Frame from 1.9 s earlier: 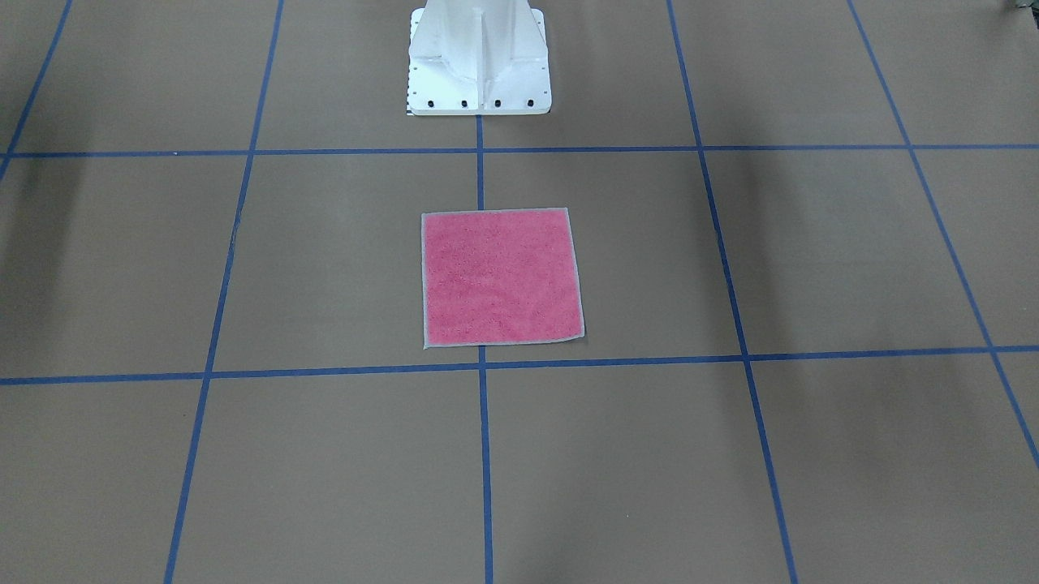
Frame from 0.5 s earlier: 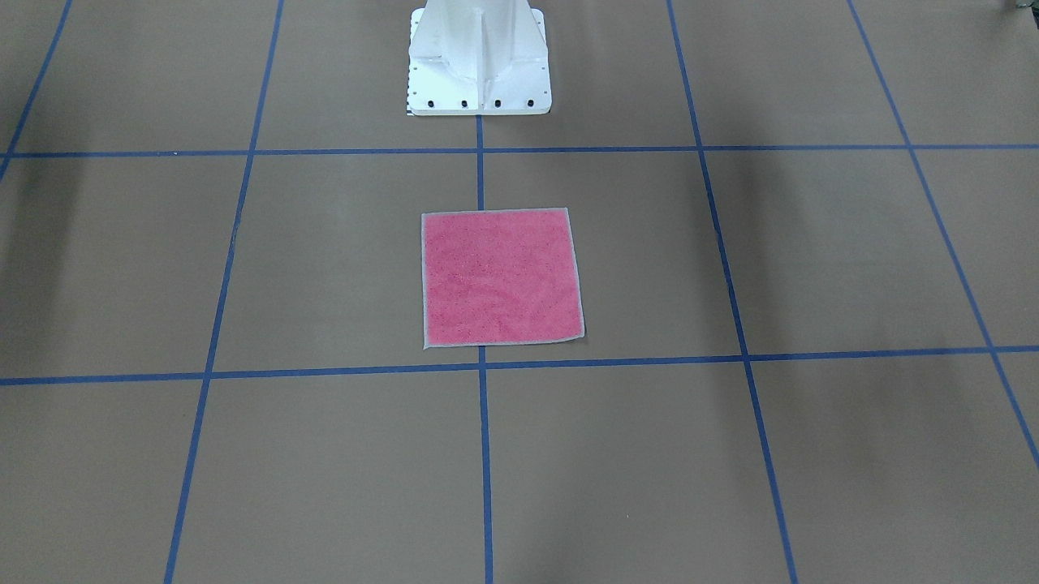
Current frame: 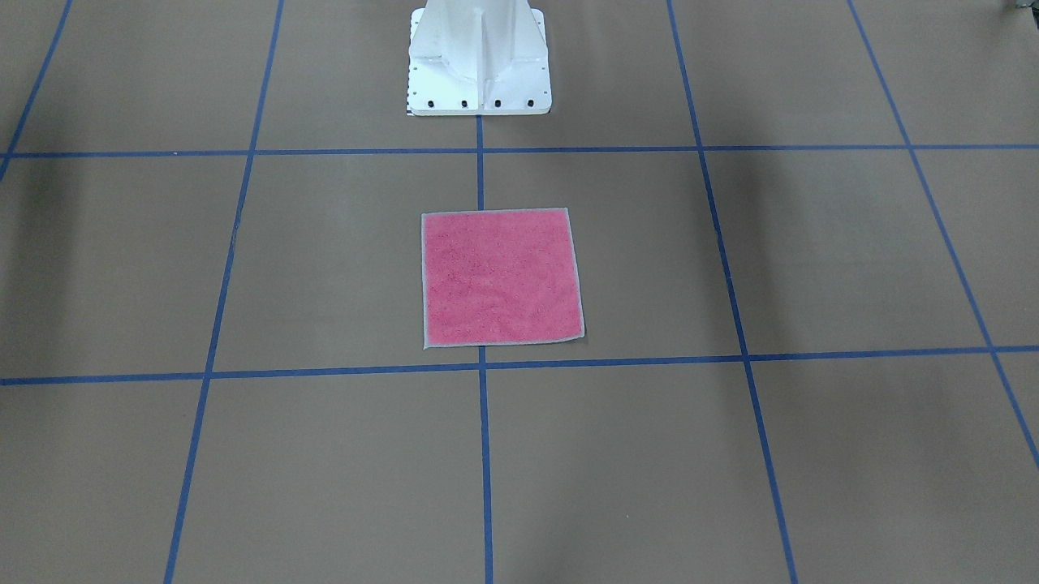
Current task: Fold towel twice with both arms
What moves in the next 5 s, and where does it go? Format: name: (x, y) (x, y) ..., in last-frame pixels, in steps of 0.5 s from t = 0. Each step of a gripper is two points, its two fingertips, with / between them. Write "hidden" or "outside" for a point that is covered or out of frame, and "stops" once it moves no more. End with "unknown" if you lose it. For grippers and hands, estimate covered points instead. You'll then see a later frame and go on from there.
robot's left gripper: outside outside outside outside/(996, 261) (949, 287)/(892, 270) (812, 261)/(763, 248) (673, 231)/(628, 221) (592, 210)/(550, 202) (576, 213)/(546, 210) stops
robot's right gripper: outside outside outside outside (87, 288)/(21, 296) (290, 263)/(235, 267) (367, 213)/(315, 218) (401, 197)/(349, 203) stops

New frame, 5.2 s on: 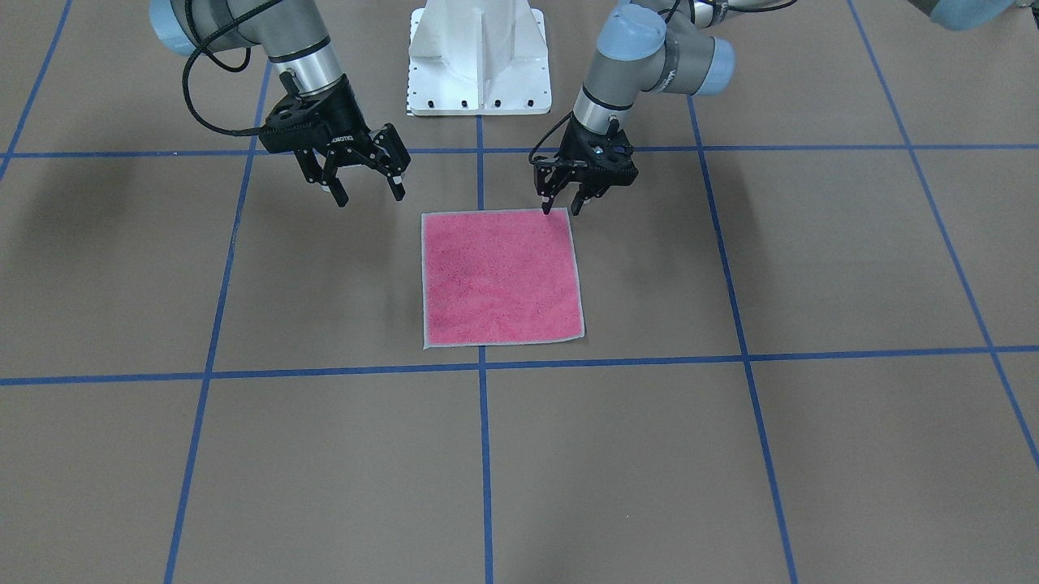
robot's right gripper: (400, 199)/(348, 204) (400, 199)/(348, 204) (401, 199)/(349, 204) (401, 199)/(349, 205) (401, 199)/(349, 205) (401, 200)/(349, 205) (400, 202)/(348, 207) (414, 222)/(363, 224) (445, 212)/(396, 212) (444, 214)/(402, 214) (442, 215)/(413, 216)

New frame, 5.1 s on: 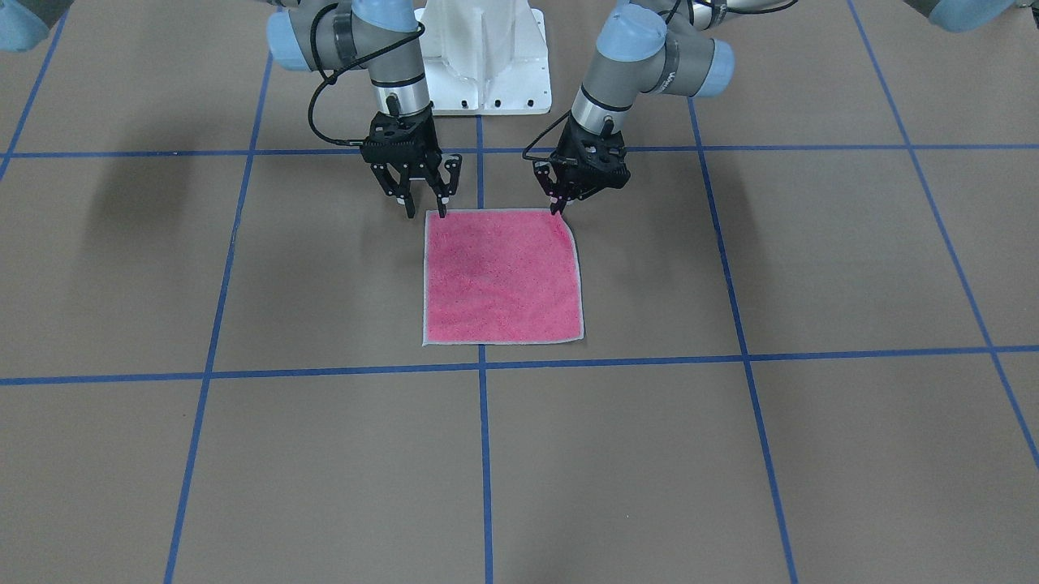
robot's left gripper: (554, 214)/(553, 214) (554, 214)/(554, 214) (555, 215)/(554, 215) (555, 215)/(554, 215) (555, 215)/(554, 215) (554, 214)/(553, 214) (549, 196)/(549, 195) (549, 185)/(548, 185) (555, 207)/(554, 207) (556, 230)/(555, 230) (560, 246)/(559, 246)
robot's right gripper: (442, 215)/(414, 215) (448, 216)/(421, 217) (448, 218)/(424, 218) (446, 218)/(427, 218) (442, 217)/(433, 217) (440, 216)/(433, 216) (438, 203)/(437, 203) (437, 197)/(436, 197) (431, 220)/(430, 220) (430, 235)/(429, 235) (434, 252)/(433, 252)

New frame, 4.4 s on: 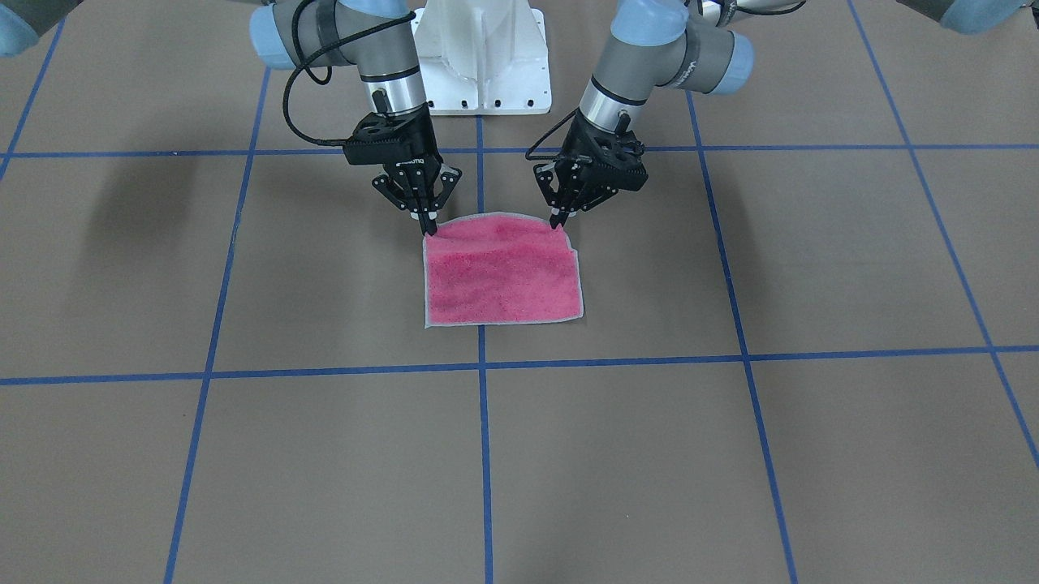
pink and grey towel: (502, 273) (502, 280) (503, 288) stops
robot's left gripper: (555, 228)/(554, 228) (560, 244)/(560, 243) (560, 259)/(559, 259) (567, 269)/(566, 269) (582, 281)/(555, 280) (607, 287)/(553, 287) (587, 273)/(544, 271) (558, 265)/(558, 265) (558, 263)/(558, 263) (556, 265)/(556, 264) (564, 285)/(564, 285)
robot's right gripper: (431, 234)/(430, 234) (432, 249)/(431, 249) (435, 264)/(434, 264) (429, 275)/(428, 275) (456, 289)/(418, 286) (461, 294)/(403, 290) (446, 284)/(387, 284) (438, 281)/(379, 281) stops

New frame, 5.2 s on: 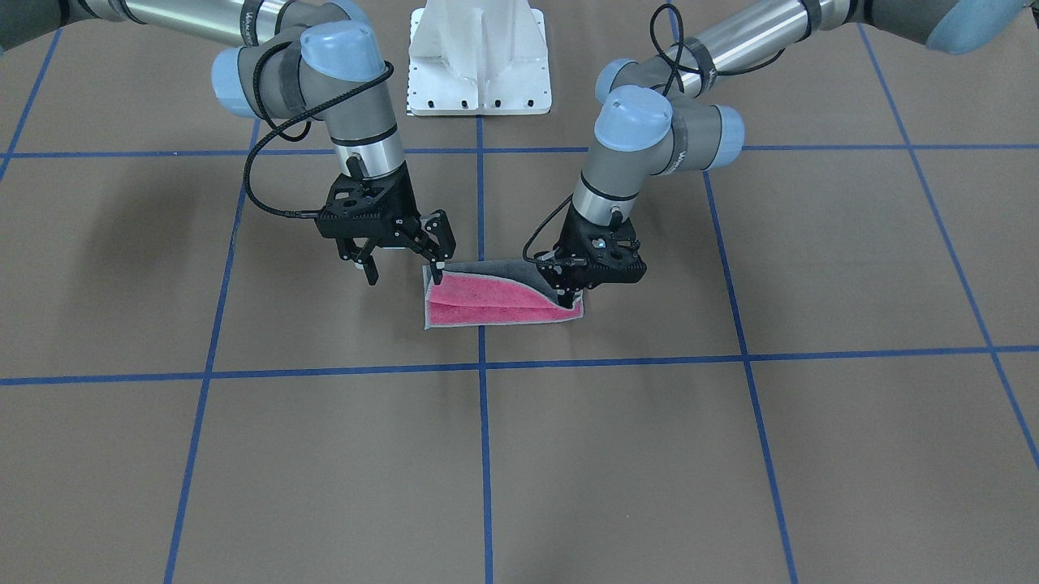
robot's left gripper: (562, 304)/(562, 304) (562, 350)/(562, 350) (565, 338)/(564, 338) (615, 282)/(583, 280) (598, 248)/(554, 252) (585, 245)/(552, 257) (578, 248)/(549, 259) (573, 253)/(552, 261) (577, 256)/(556, 264) (579, 260)/(560, 268) (575, 264)/(564, 269)
robot's right gripper: (436, 282)/(377, 282) (435, 283)/(376, 283) (432, 283)/(373, 284) (389, 296)/(326, 300) (289, 312)/(220, 322) (220, 310)/(147, 323) stops

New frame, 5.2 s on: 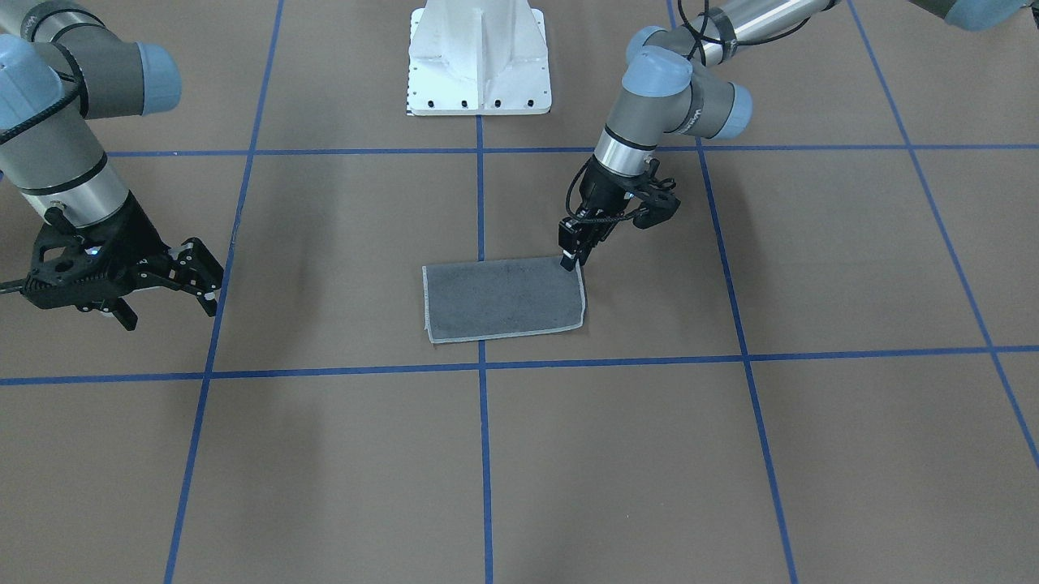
pink and grey towel: (503, 298) (503, 298) (499, 299) (495, 300) (490, 300) (476, 304) (468, 304) (463, 303) stops
robot's left gripper: (576, 265)/(565, 270) (573, 265)/(563, 268) (568, 266)/(567, 267) (552, 266)/(551, 266) (530, 266)/(529, 266) (490, 277)/(489, 277) (450, 282)/(449, 282) (433, 283)/(432, 283) (429, 286)/(428, 286) (420, 292)/(413, 291) (429, 274)/(376, 267)
robot's right gripper: (213, 311)/(140, 324) (213, 311)/(140, 324) (204, 314)/(129, 327) (124, 321)/(43, 338) outside outside stops

